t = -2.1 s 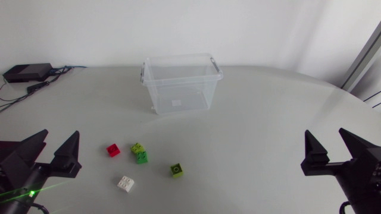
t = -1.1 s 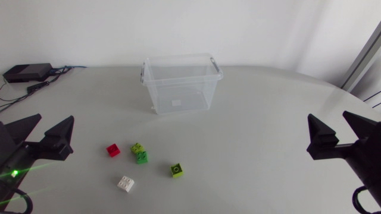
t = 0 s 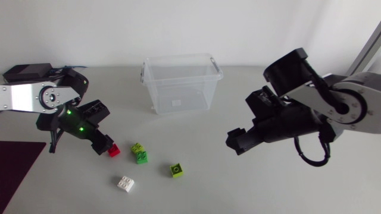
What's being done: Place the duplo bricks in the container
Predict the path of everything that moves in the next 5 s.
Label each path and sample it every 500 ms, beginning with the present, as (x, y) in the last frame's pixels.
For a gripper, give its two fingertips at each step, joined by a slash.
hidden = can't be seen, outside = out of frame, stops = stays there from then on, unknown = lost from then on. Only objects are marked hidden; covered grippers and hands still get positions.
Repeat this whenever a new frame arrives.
red duplo brick: (113, 150) (113, 150) (113, 150) (115, 144) (119, 117) (122, 100) (123, 93) (135, 73) (151, 80) (165, 100) (166, 100)
lime green duplo brick: (177, 171) (177, 171) (177, 171) (177, 171) (177, 171) (177, 171) (177, 171) (181, 145) hidden hidden hidden
robot's left gripper: (98, 135)/(113, 150) (106, 147)/(115, 161) (110, 149)/(117, 157) (112, 145)/(116, 151) (115, 119)/(120, 124) (118, 103)/(124, 108) (119, 96)/(126, 101) (127, 75)/(134, 79) (150, 66)/(158, 68) (158, 59)/(168, 62) (125, 75)/(139, 87)
robot's right gripper: (225, 148)/(249, 137) (207, 163)/(229, 150) (199, 166)/(220, 152) (181, 168)/(203, 154) (169, 176)/(190, 163) (168, 181)/(188, 169) (172, 179)/(184, 171) (173, 163)/(181, 158) (185, 108)/(193, 106) (190, 83)/(199, 83) (187, 65)/(195, 65)

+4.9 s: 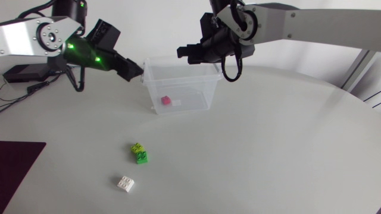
white duplo brick: (126, 184) (126, 184) (125, 185) (124, 186) (123, 187) (123, 188) (120, 178) (111, 151) (103, 124) (95, 110) (97, 100)
robot's left gripper: (130, 67)/(144, 77) (125, 113)/(135, 128) (114, 150)/(124, 167) (118, 174)/(130, 186) (121, 183)/(131, 191) (119, 186)/(128, 194) (117, 182)/(123, 187) (105, 151)/(111, 156) (103, 122)/(110, 127) (95, 110)/(102, 113) (96, 100)/(102, 103)
robot's right gripper: (188, 64)/(197, 64) (183, 65)/(191, 64) (183, 66)/(201, 64) (184, 67)/(207, 64) (178, 97)/(202, 90) (175, 110)/(198, 101) (162, 142)/(179, 123) (158, 172)/(166, 149) (150, 175)/(154, 151) (144, 172)/(147, 149) (142, 167)/(143, 159)

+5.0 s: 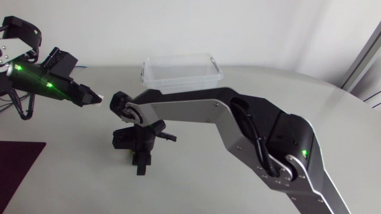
lime green duplo brick: hidden hidden hidden (186, 100) (185, 98) (184, 96) (182, 95) stops
white duplo brick: (97, 100) (123, 102) (148, 104) (174, 106) (175, 105) stops
dark green duplo brick: hidden hidden hidden (189, 62) (190, 80) (191, 99) (193, 102) stops
lime green duplo brick: (136, 149) (136, 149) (136, 149) (136, 149) (136, 149) (136, 149) (136, 149) (141, 137) (154, 99) (165, 67) (169, 63)
robot's left gripper: (96, 100)/(102, 103) (124, 64)/(131, 66) (159, 58)/(165, 60) (149, 59)/(163, 64) (127, 110)/(140, 122) (126, 137)/(138, 149) (128, 148)/(138, 158) (136, 147)/(141, 153) (151, 99)/(157, 104) (164, 65)/(172, 68) (165, 59)/(173, 62)
robot's right gripper: (142, 167)/(143, 159) (156, 141)/(158, 133) (177, 108)/(182, 102) (186, 68)/(192, 64) (181, 65)/(187, 63) (179, 61)/(194, 56) (190, 54)/(213, 47) (223, 73)/(249, 63) (243, 111)/(269, 100) (256, 128)/(284, 117) (270, 125)/(302, 111)

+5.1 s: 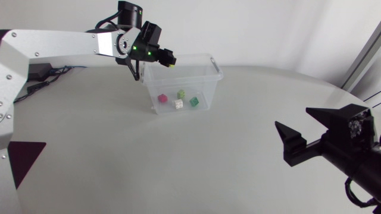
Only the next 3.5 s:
lime green duplo brick: (170, 62) (163, 108) (168, 109) stops
robot's left gripper: (165, 57)/(175, 61) (135, 45)/(156, 53) (97, 58)/(122, 68) (67, 74)/(98, 85) (51, 90)/(86, 102) (43, 108)/(80, 118) (47, 129)/(81, 132) unknown
robot's right gripper: (272, 126)/(304, 112) (292, 123)/(329, 114) (311, 122)/(353, 116) (314, 129)/(356, 124) (311, 131)/(351, 127) (305, 131)/(344, 128) (298, 133)/(332, 132) unknown

